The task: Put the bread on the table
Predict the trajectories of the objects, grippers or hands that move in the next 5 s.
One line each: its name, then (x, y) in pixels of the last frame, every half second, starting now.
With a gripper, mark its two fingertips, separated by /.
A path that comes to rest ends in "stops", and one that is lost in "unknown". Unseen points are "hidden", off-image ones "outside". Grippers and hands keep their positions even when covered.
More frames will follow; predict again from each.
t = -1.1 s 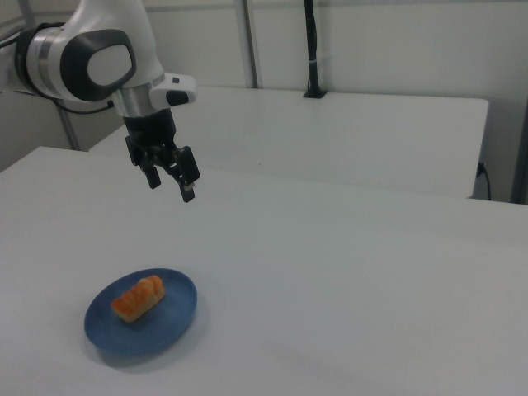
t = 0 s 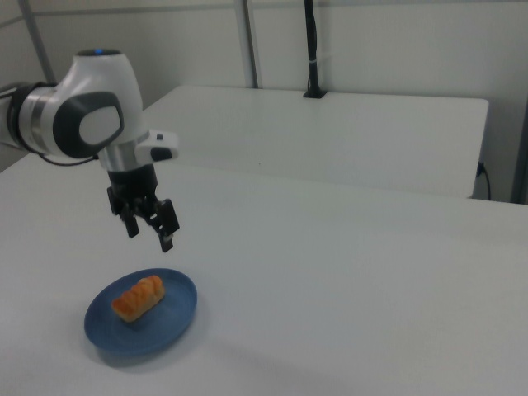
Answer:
golden bread roll: (138, 299) (138, 299) (138, 299) (137, 299) (137, 299) (148, 264) (159, 226) (173, 220) (188, 218) (201, 218) (205, 226)
gripper: (169, 248)/(138, 236) (151, 285)/(125, 270) (151, 299)/(127, 282) (149, 306)/(131, 293) (141, 304)/(137, 301) (142, 280)/(138, 278) (163, 229)/(159, 228) (184, 212)/(180, 210) (201, 213)/(196, 212) (205, 221)/(200, 220) (209, 229)/(204, 227)

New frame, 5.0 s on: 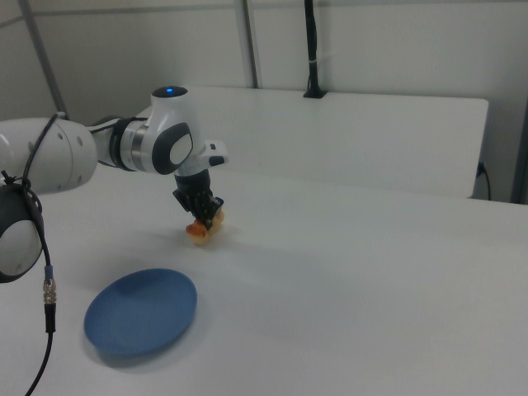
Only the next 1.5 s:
gripper: (210, 228)/(204, 226) (212, 232)/(199, 227) (224, 225)/(196, 217) (209, 201)/(180, 192)

